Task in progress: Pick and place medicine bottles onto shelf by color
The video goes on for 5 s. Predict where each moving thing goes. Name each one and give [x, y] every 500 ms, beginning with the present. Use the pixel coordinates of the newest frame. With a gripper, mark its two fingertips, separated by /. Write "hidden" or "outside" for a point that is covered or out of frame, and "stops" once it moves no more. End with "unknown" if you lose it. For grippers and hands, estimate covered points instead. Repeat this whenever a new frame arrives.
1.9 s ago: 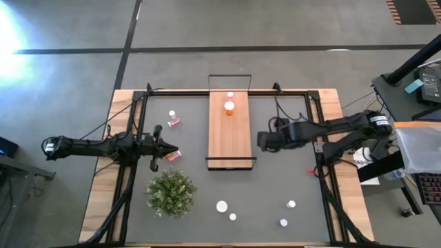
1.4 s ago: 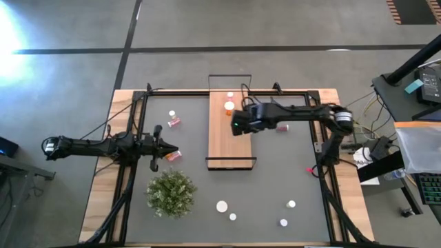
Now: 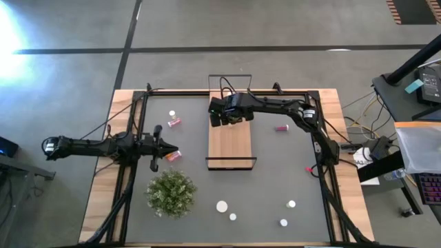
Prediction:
robot's left gripper: [179, 150]/[179, 150] [179, 150]/[179, 150] [179, 150]/[179, 150] [179, 150]/[179, 150] [179, 150]/[179, 150] [179, 150]/[179, 150] [179, 150]/[179, 150] [179, 150]/[179, 150] [179, 150]/[179, 150] [179, 147]/[179, 147] [172, 138]/[172, 138]
robot's right gripper: [228, 120]/[232, 119] [227, 121]/[234, 119] [233, 120]/[242, 117] [246, 125]/[254, 121] [257, 129]/[263, 125] [263, 131]/[268, 126] stops

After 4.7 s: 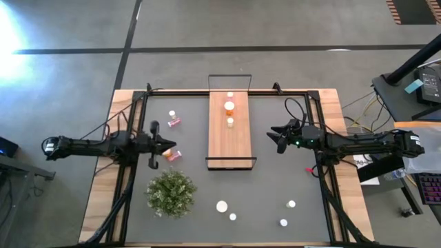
robot's left gripper: [177, 144]/[177, 144] [168, 136]/[168, 136] [171, 131]/[171, 131] [177, 133]/[177, 133] [181, 135]/[181, 135] [188, 131]/[188, 131] [186, 123]/[186, 123] [183, 125]/[183, 125] [184, 128]/[184, 128] [183, 129]/[183, 129] [200, 130]/[200, 130]

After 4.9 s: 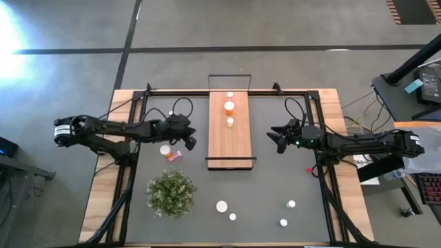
pink bottle with white cap: hidden hidden hidden hidden [175, 122] [176, 122] [178, 123] [184, 126] [190, 127] [198, 123] [205, 119]
robot's left gripper: [196, 130]/[196, 130] [201, 130]/[201, 131] [187, 131]/[191, 134] [174, 123]/[179, 126] [170, 121]/[174, 125] [171, 121]/[175, 125] [175, 124]/[177, 126] [181, 127]/[184, 130] [187, 129]/[190, 132] [195, 122]/[197, 124] [203, 119]/[205, 122]

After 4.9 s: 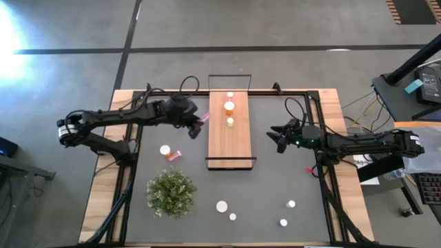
pink bottle with white cap: [204, 118] [209, 123] [214, 127] [215, 128] [216, 129] [217, 129] [221, 128] [229, 125] [243, 122] [245, 123] [245, 125]
robot's left gripper: [201, 119]/[203, 122] [208, 121]/[209, 124] [211, 128]/[212, 132] [213, 127]/[213, 131] [214, 127]/[214, 132] [214, 127]/[214, 132] [214, 126]/[214, 132] [217, 112]/[219, 121] [226, 112]/[228, 121] [237, 120]/[238, 130] [239, 118]/[240, 128]
robot's right gripper: [266, 133]/[270, 128] [264, 128]/[266, 121] [250, 131]/[252, 121] [231, 133]/[231, 123] [216, 135]/[214, 124] [216, 134]/[215, 127] [216, 132]/[215, 128] [226, 126]/[226, 122] [244, 123]/[244, 118] [245, 125]/[246, 121] [245, 126]/[245, 122]

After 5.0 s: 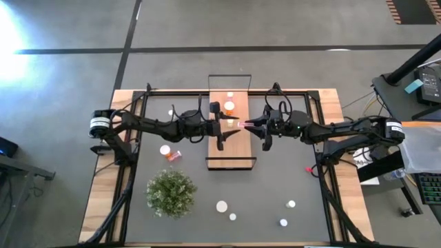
pink bottle with white cap: [245, 125] [245, 125] [246, 124] [246, 125] [246, 126] [243, 119] [238, 106] [219, 95] [213, 93] [213, 95] hidden
robot's left gripper: [239, 118]/[240, 128] [240, 118]/[241, 128] [240, 119]/[241, 127] [241, 122]/[242, 128] [241, 123]/[242, 128] [241, 123]/[242, 129] [235, 101]/[236, 106] [213, 90]/[215, 94] [209, 92]/[212, 96] [210, 96]/[212, 99] [210, 101]/[212, 104]
robot's right gripper: [245, 126]/[245, 122] [245, 126]/[245, 122] [245, 125]/[245, 121] [245, 125]/[245, 121] [245, 126]/[245, 122] [245, 129]/[246, 120] [260, 124]/[262, 112] stops

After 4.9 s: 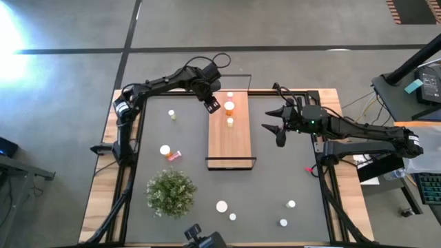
robot's left gripper: [209, 101]/[211, 104] [210, 102]/[212, 105] [197, 104]/[199, 107] [186, 112]/[189, 115] [186, 114]/[190, 118] [187, 112]/[193, 118] [191, 108]/[194, 116] [188, 109]/[190, 118] [187, 110]/[190, 118] [187, 113]/[190, 120] [188, 115]/[190, 118]

